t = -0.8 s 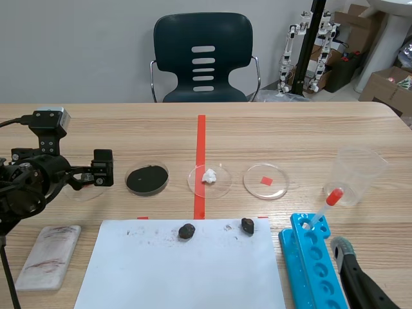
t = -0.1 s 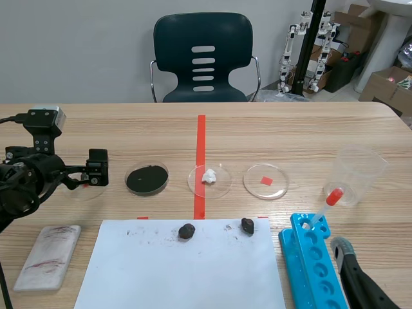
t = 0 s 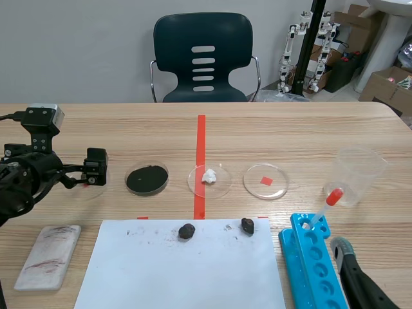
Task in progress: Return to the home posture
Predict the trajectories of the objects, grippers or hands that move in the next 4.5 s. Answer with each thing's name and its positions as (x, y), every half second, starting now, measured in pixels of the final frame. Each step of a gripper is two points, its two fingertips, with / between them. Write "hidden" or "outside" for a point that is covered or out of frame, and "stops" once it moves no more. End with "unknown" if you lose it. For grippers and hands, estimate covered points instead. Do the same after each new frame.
robot's left gripper: (55, 155)/(102, 156) (58, 146)/(111, 157) (58, 175)/(123, 205) (82, 219)/(148, 278) (62, 205)/(131, 258) (59, 204)/(128, 255) stops

